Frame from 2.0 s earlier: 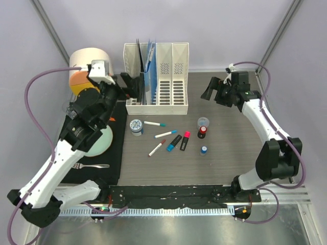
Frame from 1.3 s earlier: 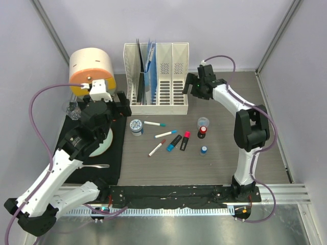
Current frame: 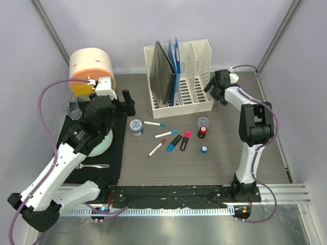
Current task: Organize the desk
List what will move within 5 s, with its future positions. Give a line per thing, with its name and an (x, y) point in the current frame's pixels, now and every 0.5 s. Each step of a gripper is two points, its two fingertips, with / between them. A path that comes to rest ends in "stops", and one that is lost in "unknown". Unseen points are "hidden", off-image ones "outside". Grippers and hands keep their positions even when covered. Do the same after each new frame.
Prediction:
white file rack with folders: (179, 81) (198, 83) (202, 84) (202, 84) (203, 84) (206, 82) (212, 81) (215, 80) stops
robot's left gripper: (112, 102)/(133, 101) (118, 103)/(138, 101) (138, 103)/(157, 103) (148, 98)/(166, 98) (153, 99)/(169, 99) (160, 97)/(176, 96) (171, 96)/(185, 95) (171, 99)/(186, 99) (134, 59)/(152, 58) (82, 67)/(99, 58) (65, 65)/(81, 55)
robot's right gripper: (208, 92)/(221, 102) (227, 97)/(239, 109) (226, 83)/(237, 94) (235, 71)/(249, 82) (232, 81)/(246, 91) (234, 83)/(248, 93) (236, 85)/(250, 95) (234, 85)/(247, 95) (208, 79)/(222, 84) (157, 82)/(172, 84) (135, 70)/(147, 74)

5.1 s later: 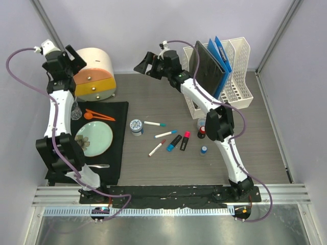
round cream drawer cabinet: (92, 75) (92, 75) (94, 74) (96, 73) (101, 72) (107, 72) (112, 72) (113, 72) stops
orange drawer: (90, 76) (90, 76) (92, 75) (94, 74) (102, 73) (109, 72) (116, 71) (117, 71) (120, 69) stops
robot's left gripper: (65, 69)/(80, 58) (62, 82)/(73, 69) (64, 79)/(73, 66) (71, 76)/(77, 65) (78, 77)/(83, 67) (83, 77)/(90, 68) (91, 75)/(100, 68) (90, 77)/(101, 69) (93, 79)/(103, 72) (94, 82)/(105, 75) (87, 75)/(100, 68)
robot's right gripper: (134, 70)/(145, 74) (131, 72)/(141, 76) (130, 78)/(140, 81) (133, 80)/(143, 83) (134, 80)/(144, 83) (135, 66)/(146, 69) (135, 64)/(145, 68) (136, 56)/(147, 60) (131, 59)/(143, 62) (131, 70)/(143, 71) (134, 69)/(148, 68)

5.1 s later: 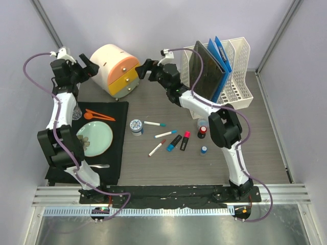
round cream drawer cabinet: (115, 71) (115, 71) (115, 71) (115, 71) (116, 71) (119, 72) (124, 73) (130, 75) (135, 77) (140, 78) (140, 78)
orange drawer: (122, 69) (122, 69) (122, 69) (122, 69) (123, 69) (128, 69) (135, 70) (141, 72) (147, 73) (152, 75) (152, 75)
robot's left gripper: (85, 73)/(98, 66) (78, 68)/(89, 56) (79, 66)/(86, 52) (81, 66)/(85, 54) (86, 69)/(90, 57) (91, 68)/(95, 57) (99, 67)/(104, 57) (106, 69)/(112, 60) (115, 68)/(122, 60) (121, 67)/(127, 60) (104, 61)/(115, 54)
robot's right gripper: (135, 69)/(149, 69) (139, 82)/(152, 80) (139, 90)/(152, 88) (140, 94)/(153, 91) (141, 94)/(154, 91) (149, 88)/(165, 86) (160, 83)/(176, 82) (153, 70)/(168, 69) (151, 73)/(165, 73) (156, 71)/(172, 68) (150, 52)/(166, 50)

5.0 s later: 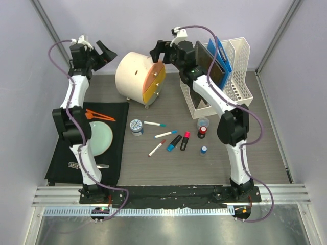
round cream drawer cabinet: (140, 78) (140, 78) (143, 79) (149, 81) (153, 82) stops
orange drawer: (152, 75) (152, 75) (153, 77) (154, 82) (155, 84) stops
robot's left gripper: (105, 62)/(117, 54) (118, 78)/(131, 71) (122, 84)/(135, 76) (127, 80)/(138, 74) (131, 79)/(141, 73) (125, 77)/(137, 70) (114, 94)/(128, 86) (114, 103)/(128, 96) (112, 105)/(127, 99) stops
robot's right gripper: (151, 52)/(167, 50) (151, 57)/(164, 56) (150, 61)/(161, 60) (156, 69)/(168, 68) (159, 75)/(172, 73) (166, 74)/(181, 72) (157, 91)/(170, 91) (157, 95)/(168, 95) (154, 90)/(163, 91) (152, 88)/(160, 88) (153, 87)/(159, 88)

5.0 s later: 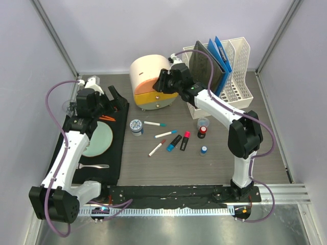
orange drawer: (155, 85) (155, 86) (155, 88) (156, 91) (157, 93) stops
robot's left gripper: (110, 105)/(126, 100) (110, 106)/(126, 101) (110, 106)/(126, 101) (110, 107)/(126, 101) (111, 107)/(126, 101) (111, 109)/(126, 103) (111, 109)/(127, 103) (110, 110)/(125, 104) (107, 111)/(123, 104) stops
robot's right gripper: (153, 87)/(159, 88) (154, 88)/(158, 88) (155, 91)/(159, 91) (157, 96)/(160, 96) (158, 101)/(162, 101) (158, 104)/(162, 104) (155, 105)/(165, 105) (162, 111)/(176, 109) (178, 125)/(192, 124) (182, 135)/(193, 135) (180, 138)/(196, 139)

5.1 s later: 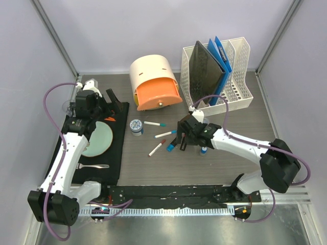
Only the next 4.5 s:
pink-capped black highlighter: (185, 141) (185, 141) (186, 141) (186, 141) (183, 135) (174, 117) (160, 92) (162, 89) (165, 84) (158, 80)
robot's right gripper: (179, 140)/(196, 141) (182, 143)/(193, 144) (181, 144)/(190, 144) (183, 144)/(188, 145) (184, 145)/(188, 145) (174, 124)/(179, 123) (159, 98)/(163, 95) (169, 92)/(172, 87) (167, 83)/(169, 78) (160, 84)/(162, 80)

